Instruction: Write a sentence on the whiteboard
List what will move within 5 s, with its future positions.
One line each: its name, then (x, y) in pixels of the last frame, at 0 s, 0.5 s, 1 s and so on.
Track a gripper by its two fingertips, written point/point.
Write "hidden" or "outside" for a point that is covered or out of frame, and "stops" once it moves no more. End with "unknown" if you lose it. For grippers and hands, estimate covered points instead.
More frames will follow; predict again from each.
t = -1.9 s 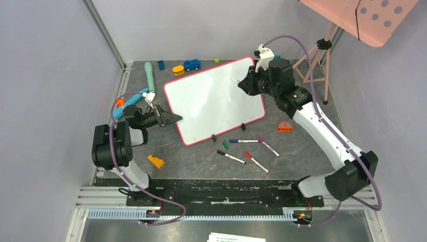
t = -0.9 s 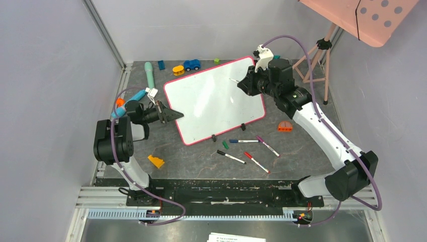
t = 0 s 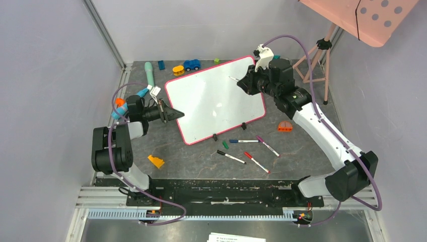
red-framed whiteboard: (217, 100) (217, 100) (217, 100) (221, 102) (223, 102) (223, 102) (224, 103) (230, 108) (230, 108) (232, 107) (233, 105)
green marker: (240, 82) (240, 82) (240, 82) (240, 81) (241, 82) (241, 86) (231, 87) (222, 87) (222, 85) (223, 83) (222, 82)
robot's left gripper: (184, 114)/(184, 114) (184, 115)/(184, 115) (184, 116)/(184, 116) (187, 118)/(187, 118) (188, 118)/(188, 118) (188, 118)/(188, 118) (188, 118)/(188, 118) (193, 121)/(193, 121) (193, 122)/(193, 122) (195, 119)/(195, 119) (194, 117)/(197, 117)
robot's right gripper: (239, 82)/(240, 82) (239, 82)/(240, 82) (239, 82)/(240, 82) (240, 82)/(241, 82) (240, 83)/(241, 82) (241, 87)/(242, 87) (230, 87)/(231, 87) (220, 87)/(221, 87) (221, 86)/(222, 86) (221, 84)/(222, 83) (220, 83)/(221, 82)

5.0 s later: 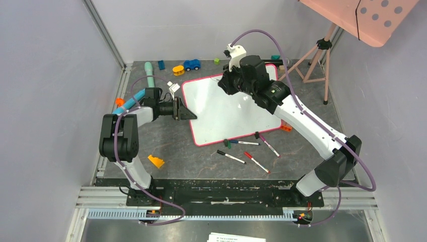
green marker: (222, 82) (222, 81) (224, 81) (225, 81) (226, 82) (226, 84) (227, 88) (226, 90) (223, 92) (219, 95) (214, 96)
robot's right gripper: (220, 83)/(221, 82) (220, 82)/(221, 82) (222, 81)/(223, 80) (224, 82)/(224, 82) (224, 82)/(224, 81) (224, 84)/(225, 83) (227, 90)/(227, 89) (224, 90)/(225, 90) (223, 92)/(223, 92) (220, 98)/(221, 97) (215, 96)/(215, 96)

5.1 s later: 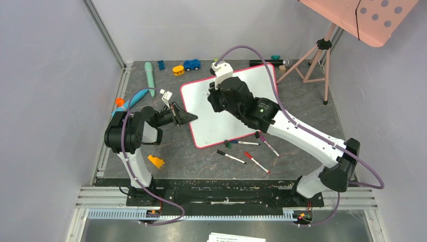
green marker: (212, 96) (202, 94) (197, 94) (196, 93) (197, 92) (198, 92) (198, 92) (198, 92) (198, 93) (199, 94) (202, 100)
robot's right gripper: (210, 97)/(211, 96) (200, 97)/(201, 96) (196, 94)/(197, 94) (195, 94)/(196, 93) (196, 92)/(197, 92) (197, 91)/(198, 91) (197, 91)/(198, 91) (197, 92)/(198, 91) (197, 93)/(198, 92) (198, 95)/(199, 94) (202, 103)/(203, 102)

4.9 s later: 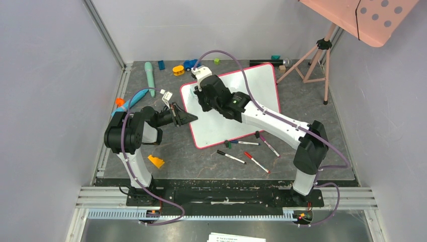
green marker: (202, 99) (203, 102) (199, 96) (198, 92) (199, 92) (200, 92) (201, 91) (205, 91) (203, 93) stops
robot's right gripper: (201, 100)/(202, 100) (202, 104)/(203, 103) (198, 97)/(199, 97) (197, 93)/(197, 92) (198, 94)/(199, 93) (199, 93)/(200, 92) (201, 92)/(202, 91) (204, 91)/(205, 91) (202, 93)/(203, 93) (201, 98)/(202, 98) (202, 97)/(203, 96)

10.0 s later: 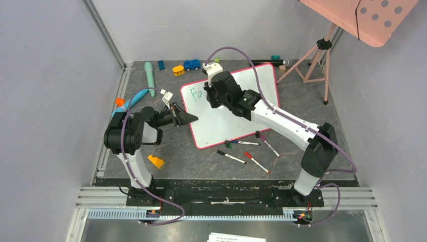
robot's right gripper: (209, 97)/(210, 96) (211, 99)/(212, 99) (212, 92)/(213, 91) (211, 90)/(211, 89) (211, 89)/(212, 89) (211, 90)/(212, 89) (211, 89)/(212, 89) (213, 87)/(213, 87) (214, 93)/(215, 93) stops

